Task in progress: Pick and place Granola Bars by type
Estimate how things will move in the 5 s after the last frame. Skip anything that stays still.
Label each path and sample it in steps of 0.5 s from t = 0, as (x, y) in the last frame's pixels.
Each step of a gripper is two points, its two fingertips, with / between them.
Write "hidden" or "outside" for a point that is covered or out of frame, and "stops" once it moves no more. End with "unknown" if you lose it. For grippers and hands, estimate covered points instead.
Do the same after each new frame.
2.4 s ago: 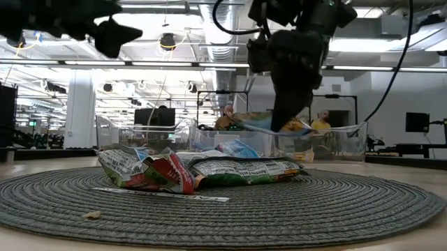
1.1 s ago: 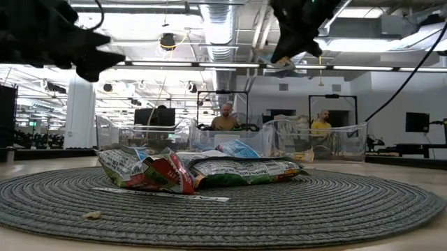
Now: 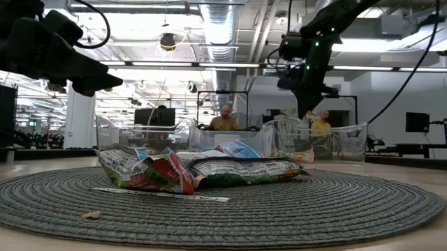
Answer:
blue and yellow granola bar: (299, 116) (307, 134) (310, 145) (312, 156) stops
robot's right gripper: (302, 120)/(303, 120) (309, 137)/(310, 137) (308, 140)/(311, 139) (304, 139)/(307, 139) (282, 106)/(284, 106) (274, 68)/(273, 69) (281, 53)/(277, 55) (296, 100)/(286, 100) (301, 143)/(280, 141) (297, 143)/(275, 143) (285, 139)/(265, 138)

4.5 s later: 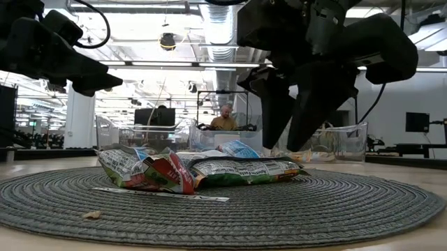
green and orange granola bar: (247, 172) (247, 172) (247, 172) (247, 172) (247, 172) (247, 172) (247, 172) (246, 169) (244, 157) (250, 117) (279, 82)
robot's right gripper: (297, 143)/(275, 143) (285, 139)/(265, 138) (280, 136)/(260, 136) (276, 137)/(259, 137) (278, 139)/(262, 139) (269, 154)/(251, 153) (273, 152)/(255, 150) (277, 168)/(260, 165) (267, 165)/(266, 165) (267, 114)/(267, 114) (291, 83)/(291, 83)

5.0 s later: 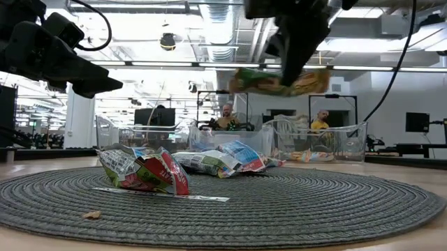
green and orange granola bar: (279, 82) (306, 79) (309, 83) (318, 91) (314, 115) (310, 131) (318, 141) (324, 148) (326, 153) (328, 156) (328, 156)
robot's right gripper: (291, 83)/(291, 83) (312, 79)/(312, 79) (314, 84)/(314, 84) (321, 92)/(321, 92) (315, 115)/(315, 115) (310, 133)/(310, 133) (325, 140)/(325, 140) (326, 147)/(327, 146) (320, 143)/(323, 143) (299, 106)/(302, 106) (278, 102)/(278, 101)

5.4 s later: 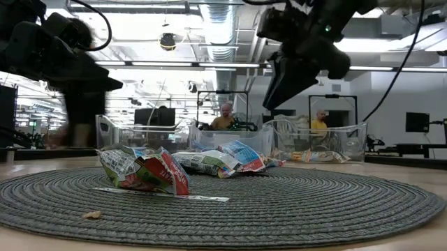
green and orange granola bar: (204, 163) (204, 163) (204, 163) (204, 163) (204, 163) (204, 163) (204, 163) (204, 162) (201, 162) (196, 161) (191, 160)
round grey woven placemat: (212, 204) (212, 204) (212, 204) (212, 204) (212, 204) (212, 203) (212, 203) (214, 205) (212, 205) (200, 196) (193, 189)
red and green snack bar: (145, 171) (145, 171) (145, 171) (145, 171) (145, 171) (145, 171) (145, 170) (145, 172) (143, 172) (139, 168) (137, 166)
robot's right gripper: (271, 108)/(268, 107) (278, 108)/(256, 97) (285, 104)/(257, 90) (236, 104)/(230, 102) (214, 102)/(223, 111) (195, 155)/(209, 158) (200, 167)/(212, 166) (204, 167)/(208, 166) (202, 166)/(207, 166) (197, 164)/(201, 164) (196, 163)/(201, 163)

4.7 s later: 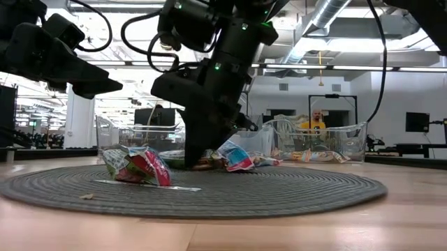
green and orange granola bar: (193, 160) (190, 160) (197, 132) (206, 97) (226, 60) (270, 29) (302, 15) (317, 34) (345, 55) (371, 75) (367, 86)
robot's right gripper: (196, 164)/(201, 164) (192, 162)/(197, 162) (173, 137)/(178, 138) (194, 102)/(198, 104) (237, 57)/(240, 59) (280, 28)/(281, 31) (312, 10)/(312, 13) (323, 32)/(323, 34) (352, 53)/(352, 54) (379, 73)/(380, 75) (377, 81)/(379, 83)

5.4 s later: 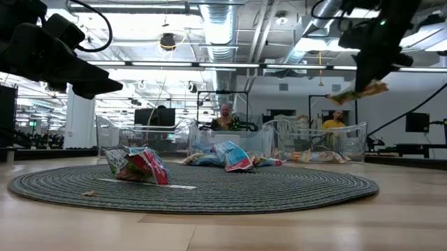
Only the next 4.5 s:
green and orange granola bar: (358, 93) (347, 97) (339, 106) (334, 122) (332, 136) (334, 148) (337, 156) stops
robot's right gripper: (359, 91)/(362, 92) (337, 98)/(341, 99) (339, 99)/(343, 100) (333, 121)/(336, 121) (335, 141)/(339, 140) (333, 144)/(338, 143) (331, 144)/(338, 142) (316, 122)/(323, 121) (295, 99)/(297, 98) (294, 85)/(292, 85)

